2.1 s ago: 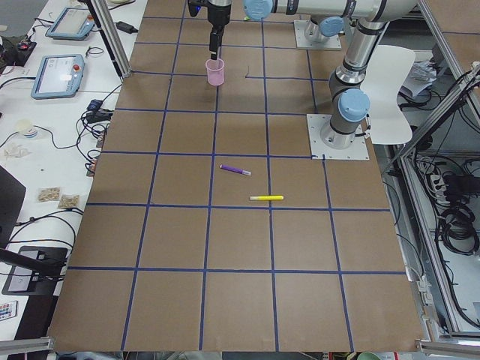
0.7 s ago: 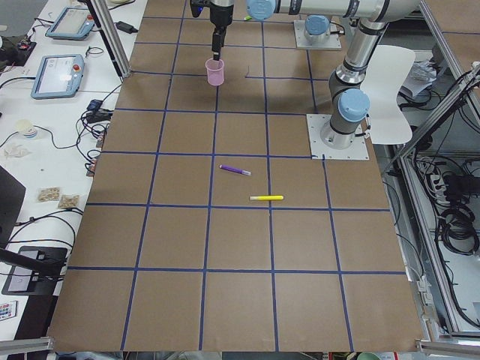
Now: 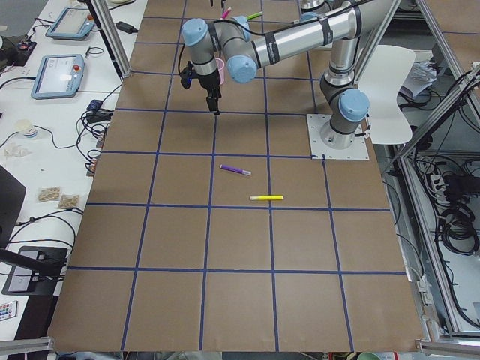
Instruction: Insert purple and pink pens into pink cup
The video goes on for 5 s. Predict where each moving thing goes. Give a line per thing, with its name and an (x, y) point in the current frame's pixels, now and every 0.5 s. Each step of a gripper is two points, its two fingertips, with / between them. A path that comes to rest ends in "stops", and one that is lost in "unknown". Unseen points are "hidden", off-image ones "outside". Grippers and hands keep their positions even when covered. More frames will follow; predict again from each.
purple pen: (235, 170) (235, 170) (235, 170) (235, 170) (235, 170) (235, 170) (235, 170) (234, 170) (232, 169) (228, 162) (223, 153)
pink pen: (226, 14) (226, 14) (226, 14) (225, 15) hidden hidden hidden hidden (207, 36) (210, 41) (214, 49)
robot's left gripper: (218, 114)/(220, 98) (227, 157)/(232, 140) (221, 177)/(230, 162) (219, 177)/(228, 162) (221, 176)/(227, 163) (223, 173)/(228, 163) (224, 172)/(228, 164) (225, 170)/(227, 167) (223, 168)/(224, 165) (218, 162)/(219, 160) (211, 149)/(213, 146)
robot's right gripper: (223, 8)/(214, 7) (227, 16)/(219, 15) (228, 19)/(220, 17) (226, 19)/(221, 18) (225, 18)/(222, 17) (221, 11)/(218, 11) (215, 2)/(212, 2) (210, 5)/(206, 5) (204, 29)/(200, 29) (218, 44)/(214, 44) (218, 49)/(214, 49)

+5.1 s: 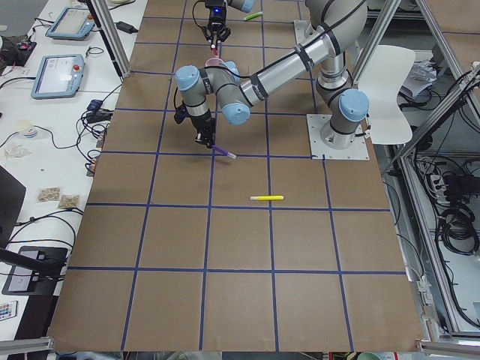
purple pen: (222, 151) (220, 146) (218, 140) (211, 106) (203, 72) (199, 49) (206, 51) (211, 54) (212, 59) (213, 64) (214, 68)
pink pen: (215, 51) hidden hidden hidden hidden (215, 73) stops
robot's left gripper: (211, 148)/(212, 145) (208, 142)/(210, 139) (207, 138)/(209, 135) (199, 109)/(200, 106) (188, 60)/(190, 57) (192, 36)/(194, 33) (200, 36)/(202, 34) (204, 46)/(206, 43) (207, 52)/(208, 49) (207, 55)/(208, 53) (205, 61)/(210, 53)
robot's right gripper: (216, 50)/(213, 49) (212, 53)/(208, 53) (212, 48)/(197, 47) (203, 27)/(189, 25) (210, 2)/outside outside outside outside outside outside outside

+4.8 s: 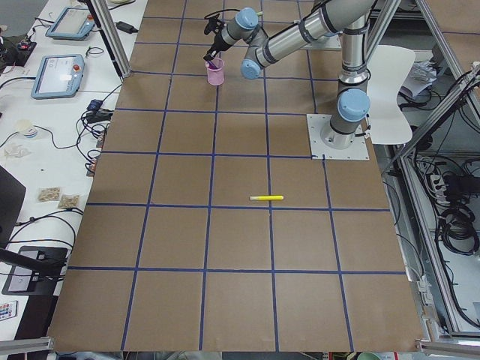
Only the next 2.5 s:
robot's left gripper: (205, 60)/(209, 54) (204, 62)/(212, 50) (201, 51)/(208, 39) (213, 51)/(218, 38) (220, 54)/(221, 39) (217, 55)/(221, 40)

